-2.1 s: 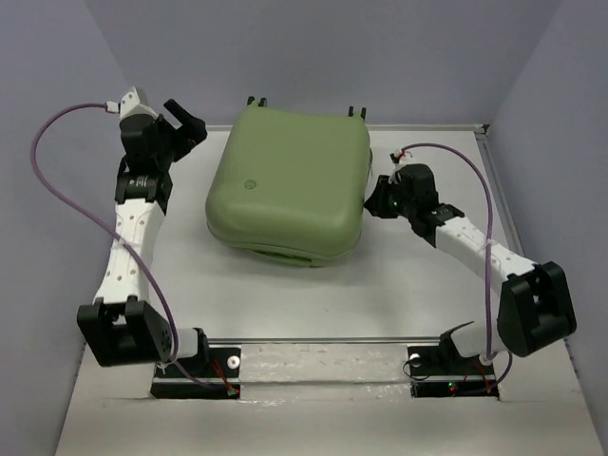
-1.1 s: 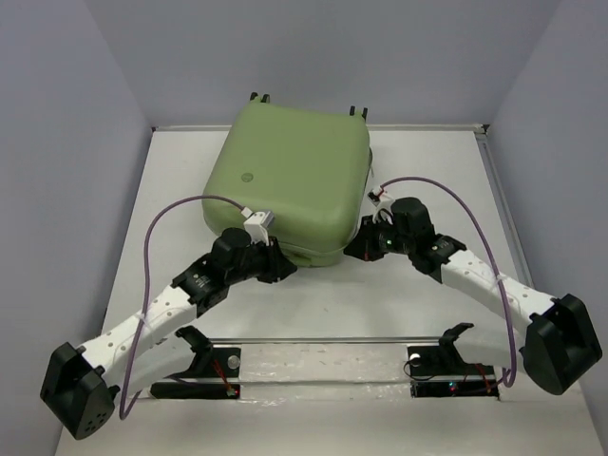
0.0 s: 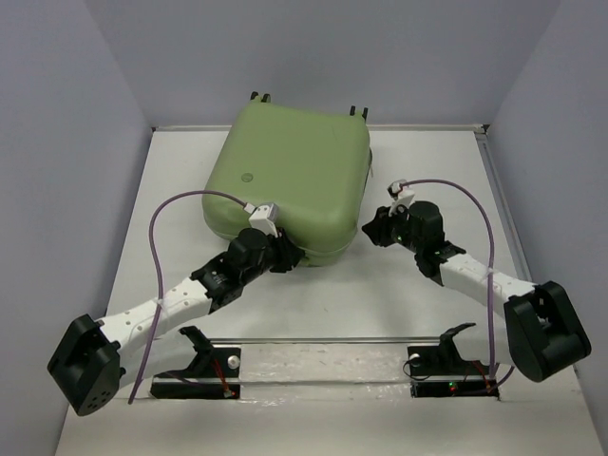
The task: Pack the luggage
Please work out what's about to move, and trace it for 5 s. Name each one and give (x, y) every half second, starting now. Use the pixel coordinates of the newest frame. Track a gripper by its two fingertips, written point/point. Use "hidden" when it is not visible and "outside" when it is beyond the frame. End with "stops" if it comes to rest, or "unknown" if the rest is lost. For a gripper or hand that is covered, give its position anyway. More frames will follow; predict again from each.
robot's left gripper: (300, 251)/(303, 251) (297, 250)/(301, 250) (294, 248)/(297, 248) (290, 247)/(293, 247) (289, 246)/(292, 246) (285, 245)/(288, 245) (291, 253)/(294, 253) (317, 259)/(320, 259) (328, 250)/(331, 251) (322, 220)/(333, 221) (190, 145)/(211, 130)
robot's right gripper: (361, 226)/(366, 224) (351, 235)/(357, 231) (360, 233)/(365, 229) (352, 241)/(362, 234) (348, 238)/(355, 231) (348, 234)/(353, 229) (350, 229)/(350, 229) (349, 236)/(349, 236) (331, 263)/(331, 263) (308, 268)/(308, 268) (309, 280)/(309, 280)

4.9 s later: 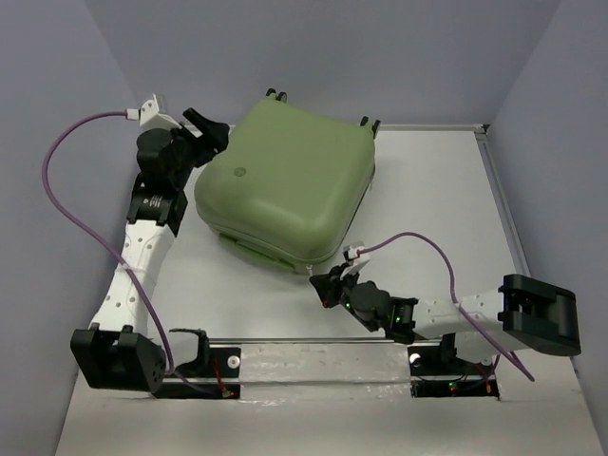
green hard-shell suitcase: (288, 183) (288, 184) (290, 184) (287, 180) (284, 180) (286, 180) (287, 178) (294, 179) (323, 190) (334, 196) (335, 197)
robot's left gripper: (204, 139)/(227, 126) (187, 180)/(204, 162) (193, 176)/(209, 159) (203, 187)/(220, 171) (207, 205)/(229, 191) (211, 203)/(238, 193) (214, 199)/(242, 192) (220, 197)/(248, 190) (258, 204)/(282, 197) stops
robot's right gripper: (309, 280)/(309, 280) (306, 294)/(328, 285) (379, 230)/(379, 230) (357, 193)/(359, 193) (366, 168)/(376, 169) (350, 250)/(360, 246) (345, 235)/(351, 232) (333, 242)/(333, 242) (271, 266)/(271, 266) (275, 296)/(298, 275) (397, 157)/(428, 165)

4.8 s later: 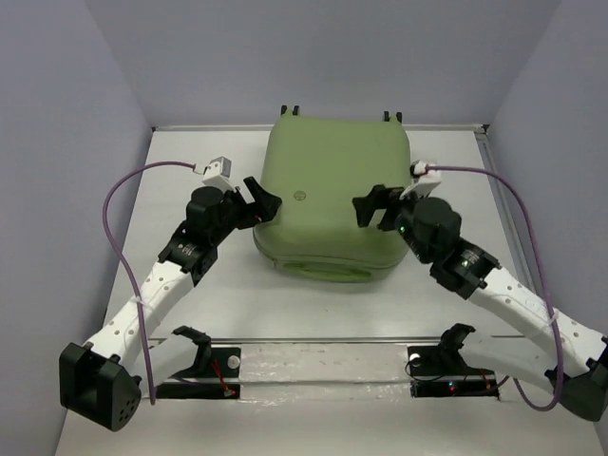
green hard-shell suitcase: (334, 197) (335, 197) (317, 189) (313, 186) (314, 184) (308, 180) (302, 177) (301, 176) (300, 176) (300, 173) (301, 167)
robot's left gripper: (254, 206)/(280, 200) (256, 208)/(282, 203) (299, 244)/(324, 247) (308, 244)/(333, 247) (299, 235)/(325, 236) (298, 233)/(325, 238) (304, 240)/(331, 246) (309, 243)/(336, 250) (311, 243)/(338, 250) (314, 238)/(343, 244) (317, 237)/(347, 241)
robot's right gripper: (354, 197)/(386, 195) (380, 155)/(405, 162) (331, 114)/(348, 117) (303, 124)/(318, 118) (376, 243)/(378, 242) (366, 247)/(373, 245) (352, 244)/(359, 240) (351, 248)/(358, 243) (347, 246)/(350, 243) (350, 246)/(350, 246) (337, 259)/(337, 259)

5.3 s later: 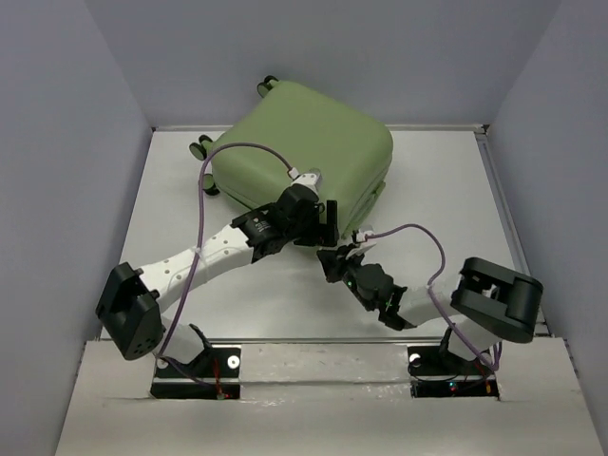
green hard-shell suitcase: (301, 164) (303, 163) (303, 163) (303, 163) (303, 163) (303, 171) (302, 180) (298, 180) (297, 181) (300, 180) (304, 183)
robot's left gripper: (308, 232)/(339, 234) (236, 156)/(261, 144) (201, 161)/(217, 139) (207, 143)/(219, 121) (211, 135)/(216, 120) (206, 159)/(211, 144) (203, 187)/(208, 172) (201, 191)/(206, 175) (200, 193)/(205, 177) (206, 192)/(213, 178) (203, 208)/(222, 189)
robot's right gripper: (315, 253)/(315, 253) (317, 278)/(317, 278) (326, 285)/(326, 285) (325, 291)/(325, 291) (322, 289)/(328, 286) (336, 259)/(352, 254) (356, 246)/(369, 242) (356, 243)/(360, 241) (349, 249)/(349, 249) (362, 245)/(362, 245) (357, 254)/(357, 254)

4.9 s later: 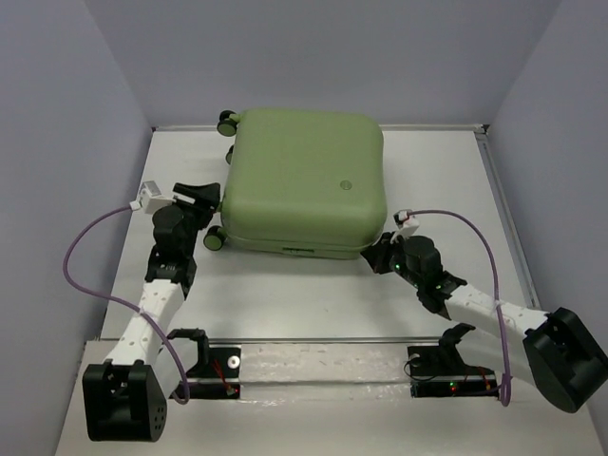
green hard-shell suitcase: (304, 183) (304, 180) (305, 178) (307, 176) (309, 175) (310, 174) (311, 175) (311, 175) (310, 180) (311, 192) (320, 212)
robot's left gripper: (207, 201)/(218, 184) (260, 210)/(285, 208) (328, 245)/(355, 251) (334, 236)/(362, 240) (279, 212)/(304, 205) (200, 186)/(216, 166) (208, 176)/(220, 154) (212, 164)/(218, 147) (209, 175)/(213, 161) (212, 200)/(218, 187) (214, 207)/(221, 194)
robot's right gripper: (358, 252)/(358, 252) (354, 256)/(354, 256) (357, 255)/(357, 255) (342, 255)/(342, 255) (336, 259)/(336, 259) (334, 264)/(334, 264) (333, 265)/(333, 265) (333, 266)/(333, 266) (330, 263)/(330, 263) (280, 273)/(280, 273) (254, 286)/(254, 286)

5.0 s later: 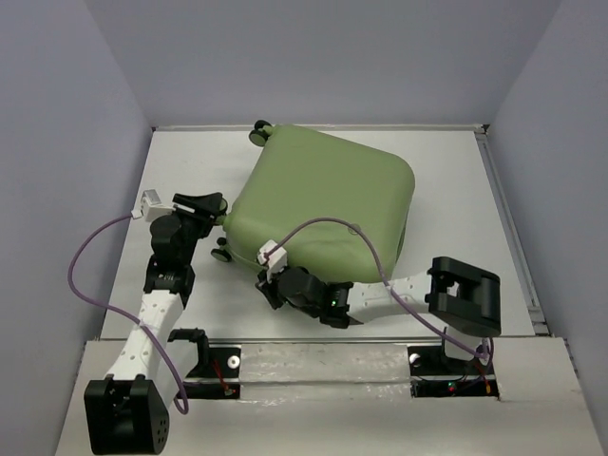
green hard-shell suitcase: (320, 212) (329, 219) (330, 220) (324, 209) (313, 192) (307, 182) (308, 181) (308, 181) (307, 180) (313, 174) (318, 172)
robot's left gripper: (214, 207)/(221, 194) (222, 209)/(230, 197) (223, 213)/(232, 202) (233, 218)/(244, 208) (282, 241)/(294, 240) (294, 234)/(306, 233) (292, 234)/(303, 232) (293, 234)/(303, 232) (293, 233)/(303, 231) (307, 222)/(319, 220) (316, 224)/(328, 221)
robot's right gripper: (254, 286)/(254, 286) (308, 259)/(333, 239) (397, 215)/(428, 225) (371, 159)/(396, 167) (324, 128)/(344, 127) (361, 240)/(361, 240) (353, 250)/(360, 246) (345, 242)/(353, 235) (345, 240)/(345, 240) (325, 260)/(325, 260) (305, 256)/(305, 256)

